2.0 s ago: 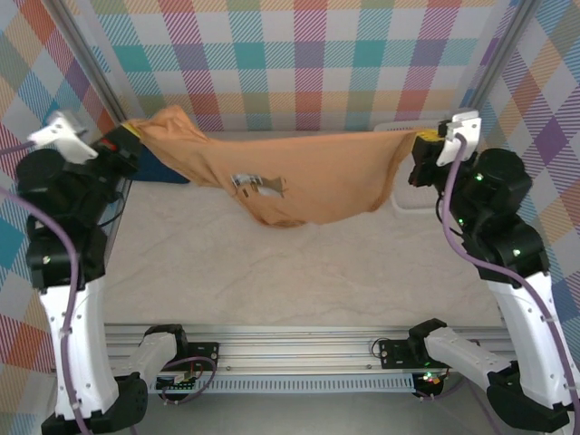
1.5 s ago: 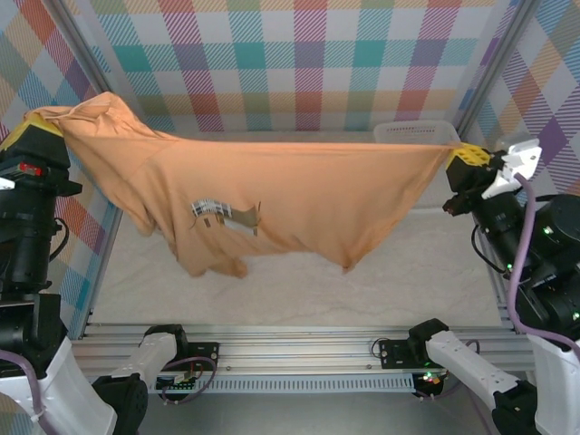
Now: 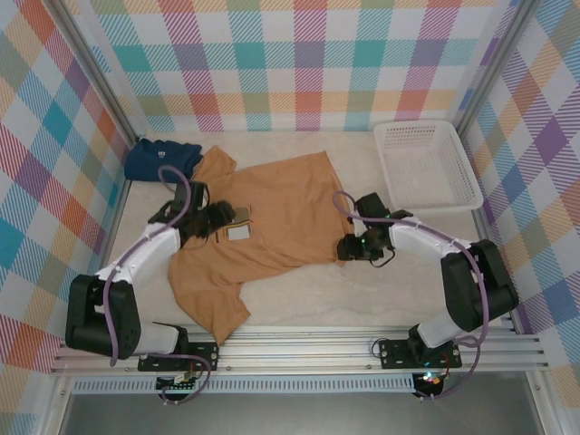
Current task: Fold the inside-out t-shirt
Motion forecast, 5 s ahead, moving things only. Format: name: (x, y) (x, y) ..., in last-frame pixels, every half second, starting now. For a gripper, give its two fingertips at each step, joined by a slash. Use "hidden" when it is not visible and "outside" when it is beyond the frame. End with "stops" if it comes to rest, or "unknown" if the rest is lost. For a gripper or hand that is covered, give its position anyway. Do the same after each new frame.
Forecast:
orange t-shirt: (252, 234) (253, 234) (260, 233) (270, 230) (275, 229) (275, 228) (276, 226) (278, 221) (280, 216) (281, 212) (283, 211)
robot's left gripper: (215, 222)/(229, 213) (207, 250)/(223, 241) (229, 245)/(244, 238) (233, 244)/(249, 238) (210, 263)/(228, 256) (221, 260)/(237, 252) (221, 253)/(238, 246) (235, 228)/(251, 221) (207, 255)/(227, 247) (199, 270)/(219, 260) (215, 285)/(234, 276)
robot's right gripper: (341, 256)/(354, 256) (343, 258)/(344, 258) (375, 252)/(375, 252) (375, 238)/(385, 240) (378, 256)/(391, 260) (378, 262)/(388, 266) (385, 261)/(390, 264) (392, 237)/(402, 241) (288, 272)/(301, 268) (264, 284)/(267, 284) (279, 270)/(279, 270)

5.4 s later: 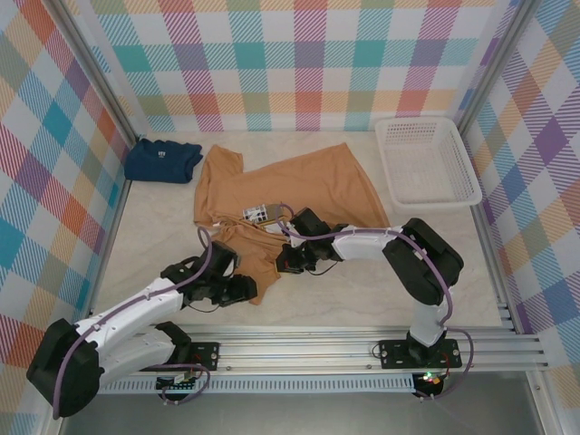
orange t-shirt: (284, 209) (284, 209) (284, 209) (285, 207) (286, 207) (286, 207) (286, 208) (287, 202) (283, 207) (276, 220) (272, 225)
robot's left gripper: (242, 297)/(254, 293) (246, 303)/(258, 299) (246, 302)/(248, 302) (235, 267)/(235, 267) (226, 256)/(227, 256) (228, 251)/(229, 251) (227, 250)/(228, 250) (221, 247)/(222, 247) (161, 174)/(162, 174) (33, 143)/(33, 143) (150, 85)/(150, 85)
robot's right gripper: (277, 270)/(277, 270) (279, 273)/(279, 273) (278, 272)/(278, 272) (282, 261)/(290, 260) (385, 239)/(398, 246) (389, 244)/(400, 251) (390, 247)/(397, 252) (390, 241)/(390, 241) (413, 171)/(413, 171) (470, 158)/(470, 158) (416, 124)/(417, 124)

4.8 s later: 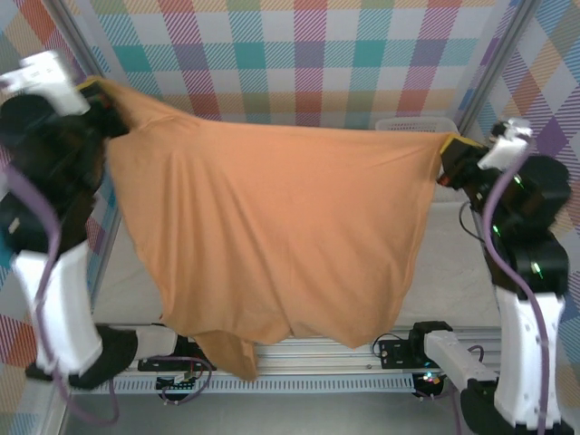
orange t-shirt: (272, 228) (266, 227) (253, 240) (253, 239) (254, 239) (265, 238) (280, 234) (282, 233) (283, 231) (285, 229) (286, 226)
robot's left gripper: (94, 84)/(94, 84) (187, 115)/(202, 111) (193, 168)/(210, 158) (196, 231)/(213, 220) (201, 232)/(218, 221) (222, 249)/(239, 239) (239, 232)/(257, 225) (222, 226)/(244, 217) (213, 243)/(234, 233) (218, 228)/(239, 218) (234, 256)/(257, 250)
robot's right gripper: (451, 136)/(451, 137) (359, 129)/(367, 130) (307, 197)/(317, 197) (305, 193)/(316, 194) (308, 177)/(317, 180) (330, 174)/(339, 178) (343, 175)/(354, 177) (352, 227)/(365, 229) (366, 248)/(376, 251) (376, 244)/(388, 248) (356, 225)/(368, 228)

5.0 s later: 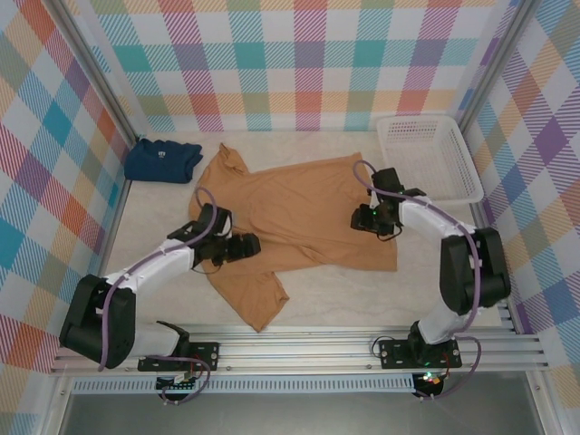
orange t-shirt: (286, 226) (286, 226) (285, 227) (285, 227) (285, 225) (284, 215) stops
robot's left gripper: (234, 255)/(256, 248) (236, 286)/(257, 279) (216, 290)/(239, 281) (217, 217)/(237, 206) (230, 187)/(250, 179) (239, 170)/(259, 162) (229, 179)/(251, 170) (231, 218)/(255, 209) (221, 273)/(244, 267) (227, 314)/(244, 310) (234, 317)/(244, 316)
robot's right gripper: (356, 225)/(369, 228) (359, 224)/(371, 225) (359, 224)/(372, 226) (359, 235)/(372, 237) (363, 252)/(377, 255) (364, 244)/(378, 247) (374, 250)/(388, 253) (379, 268)/(388, 272) (383, 268)/(383, 268) (382, 263)/(382, 263) (382, 263)/(382, 263)

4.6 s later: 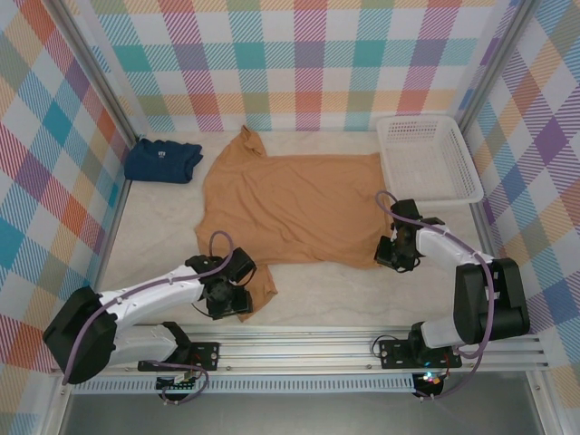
orange t-shirt: (287, 215) (287, 214) (288, 211) (290, 204) (291, 197) (292, 195) (293, 194) (293, 192) (293, 192) (292, 196) (290, 208)
robot's left gripper: (229, 314)/(245, 311) (234, 316)/(241, 316) (235, 306)/(235, 306) (222, 250)/(222, 249) (220, 208)/(220, 208) (221, 190)/(221, 190) (228, 182)/(228, 182) (231, 176)/(232, 175) (221, 178)/(235, 174) (220, 216)/(234, 210) (207, 249)/(222, 242)
robot's right gripper: (382, 263)/(382, 263) (381, 263)/(382, 263) (384, 270)/(384, 270) (383, 240)/(383, 241) (383, 224)/(383, 224) (380, 214)/(381, 215) (378, 207)/(379, 207) (373, 199)/(378, 200) (358, 207)/(367, 208) (368, 221)/(377, 221) (379, 238)/(388, 238)

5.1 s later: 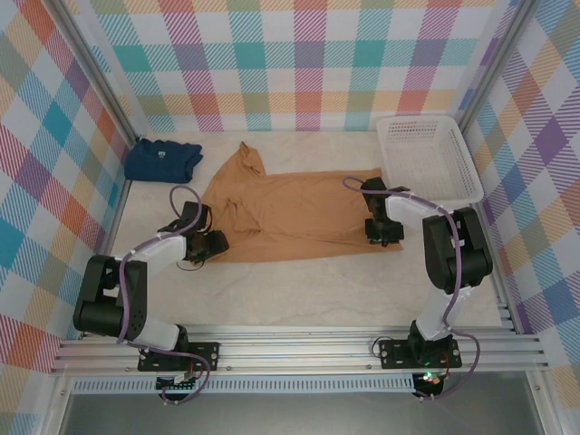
orange t-shirt: (290, 214) (289, 215) (289, 216) (289, 216) (291, 214) (291, 215) (292, 223) (293, 232) stops
robot's left gripper: (206, 252)/(221, 246) (219, 227)/(233, 221) (232, 229)/(241, 226) (239, 220)/(240, 219) (257, 198)/(262, 196) (235, 216)/(249, 212) (211, 258)/(225, 252) (202, 279)/(219, 272) (211, 210)/(230, 201) (226, 189)/(245, 183) (236, 178)/(254, 174)
robot's right gripper: (380, 241)/(389, 241) (367, 227)/(378, 228) (364, 227)/(374, 228) (364, 227)/(374, 228) (364, 227)/(374, 228) (361, 227)/(372, 228) (373, 246)/(384, 247) (379, 268)/(391, 269) (358, 196)/(376, 197) (365, 197)/(383, 196) (374, 193)/(392, 193)

